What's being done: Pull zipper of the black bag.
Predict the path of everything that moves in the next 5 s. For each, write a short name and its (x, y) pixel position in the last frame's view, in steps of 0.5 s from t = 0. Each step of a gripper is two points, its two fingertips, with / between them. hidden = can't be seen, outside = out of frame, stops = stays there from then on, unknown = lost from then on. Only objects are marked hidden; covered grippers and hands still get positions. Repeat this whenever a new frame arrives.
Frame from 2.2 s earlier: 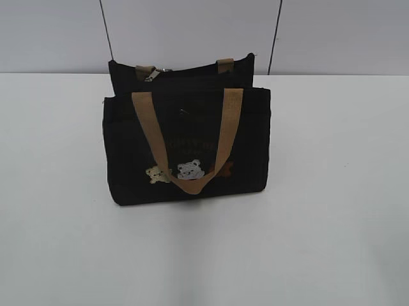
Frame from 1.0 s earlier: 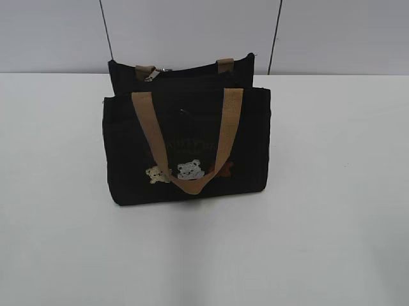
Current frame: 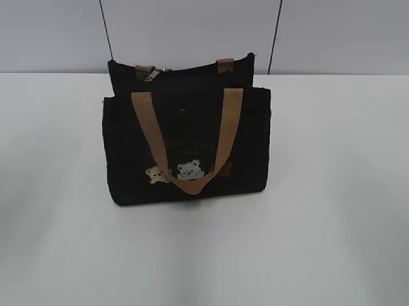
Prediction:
robot's left gripper: outside (50, 22)/(58, 46) (91, 39)/(94, 63) (118, 53)/(119, 76) (119, 62)/(119, 69) (118, 66)/(118, 69) stops
robot's right gripper: (258, 28)/outside outside (293, 12)/outside (231, 7)/outside (202, 18)/outside (186, 55)/(189, 31) (177, 76)/(178, 54) (176, 70)/(176, 46) (176, 70)/(177, 47) (171, 77)/(171, 57) (166, 78)/(166, 61)

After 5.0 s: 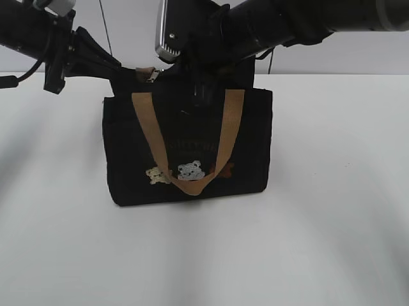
metal zipper pull: (155, 75) (152, 74) (153, 69) (153, 69) (156, 57) (186, 47) (227, 47) (237, 54) (236, 62) (236, 71) (236, 71)
robot's left gripper: (119, 67)/(119, 70) (119, 67)/(119, 69) (120, 66)/(120, 69) (122, 66)/(122, 69) (117, 75)/(117, 77) (115, 76)/(115, 78) (115, 76)/(115, 78) (116, 67)/(117, 76) outside outside outside
robot's right gripper: (166, 78)/(166, 60) (164, 73)/(164, 72) (167, 63)/(167, 63) (170, 62)/(170, 62) (170, 51)/(170, 51) (188, 35)/(188, 35) (251, 38)/(251, 38) (250, 39)/(253, 25) outside outside outside

